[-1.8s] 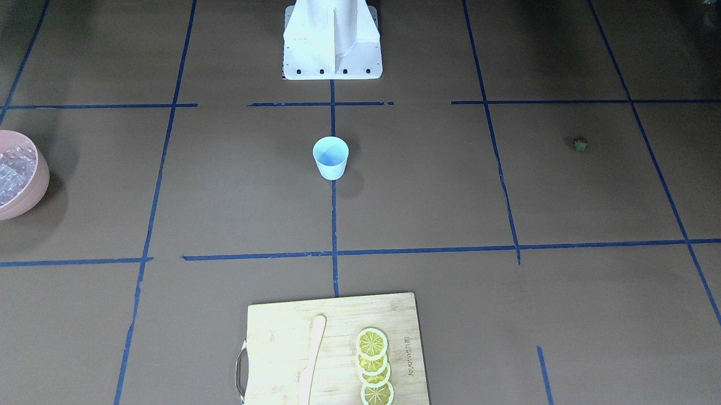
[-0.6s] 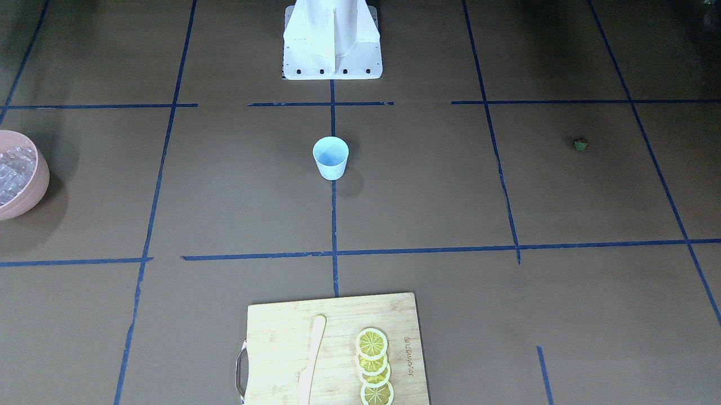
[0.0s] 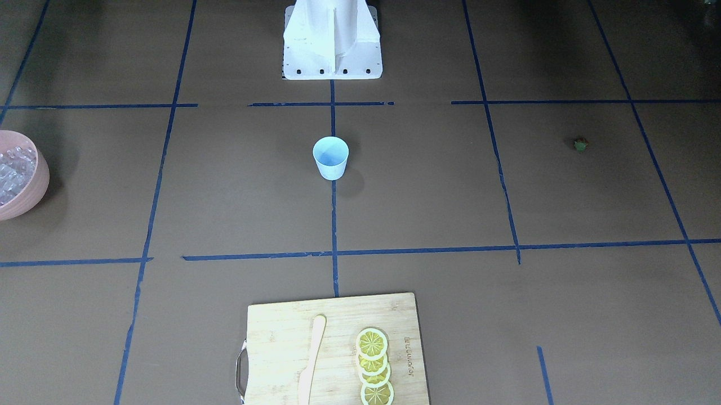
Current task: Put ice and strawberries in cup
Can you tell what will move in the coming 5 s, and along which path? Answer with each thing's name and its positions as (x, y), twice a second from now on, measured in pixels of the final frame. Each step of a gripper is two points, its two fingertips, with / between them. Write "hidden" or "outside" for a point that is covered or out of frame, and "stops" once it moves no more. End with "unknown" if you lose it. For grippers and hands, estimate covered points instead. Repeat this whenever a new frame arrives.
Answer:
clear ice cube: hidden hidden hidden hidden hidden hidden hidden hidden hidden (102, 165) (202, 151)
robot's right gripper: outside outside (1, 178)/outside (6, 185)/outside (9, 185)/outside (0, 188)/outside outside outside (17, 171)/(2, 174) (171, 168)/(158, 169) (274, 149)/(262, 149)

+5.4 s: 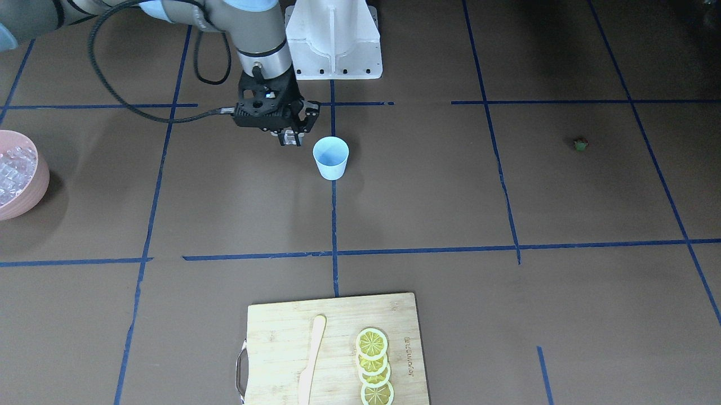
clear ice cube: (290, 138) (321, 143) hidden hidden hidden hidden hidden hidden hidden hidden hidden
robot's right gripper: (321, 139)/(309, 138) (332, 149)/(320, 148) (335, 151)/(319, 150) (347, 146)/(307, 144) (307, 161)/(263, 162) (205, 175)/(156, 186) (88, 168)/(40, 187) (18, 151)/outside (9, 157)/outside (18, 157)/outside (24, 154)/outside

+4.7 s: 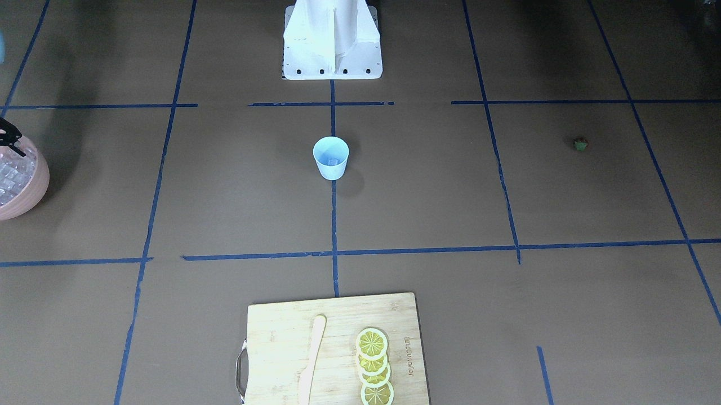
clear ice cube: (11, 161) (11, 161) (11, 161) (11, 161) hidden hidden (158, 167) (241, 155) (324, 144) (328, 156) (328, 159)
robot's right gripper: (23, 155)/outside (22, 156)/outside (16, 163)/outside (13, 165)/(2, 172) outside (50, 160)/(38, 163) (203, 157)/(192, 158) (318, 143)/(307, 142) (338, 139)/(327, 138) (344, 137)/(320, 135) (340, 136)/(298, 135)

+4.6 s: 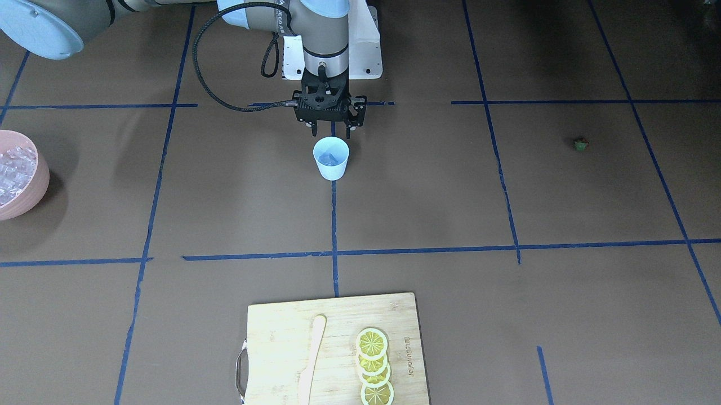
robot's right gripper: (347, 136)/(318, 134) (328, 139)/(285, 139) (222, 152)/(174, 159) (70, 143)/(17, 157) outside outside outside (5, 156)/outside (9, 158)/outside stops

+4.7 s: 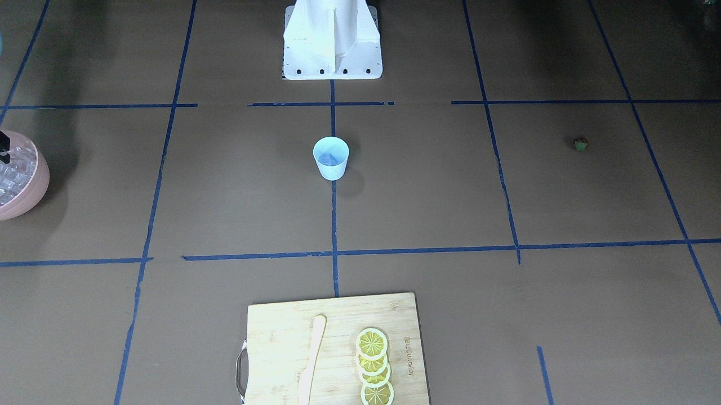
clear ice cube: hidden hidden hidden hidden hidden (118, 151) (193, 143) (296, 132) (318, 139) (332, 147) (332, 154)
robot's right gripper: (8, 161)/outside (7, 162)/outside outside (3, 157)/outside (24, 153)/(8, 156) (110, 148)/(95, 152) (230, 137)/(217, 139) (306, 129)/(294, 130) (339, 141)/(327, 142) (346, 142)/(322, 143) (348, 140)/(306, 142)

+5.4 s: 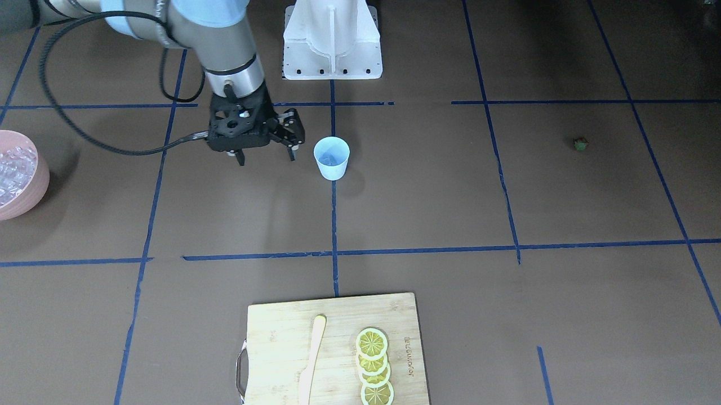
robot's left gripper: outside outside outside outside outside/(690, 116) (666, 136)/(626, 129) (630, 148)/(592, 144) (617, 153)/(581, 149) (607, 149)/(572, 145) (596, 147)/(563, 142) (581, 147)/(569, 145)
robot's right gripper: (293, 158)/(247, 162) (147, 178)/(94, 191) outside outside outside stops

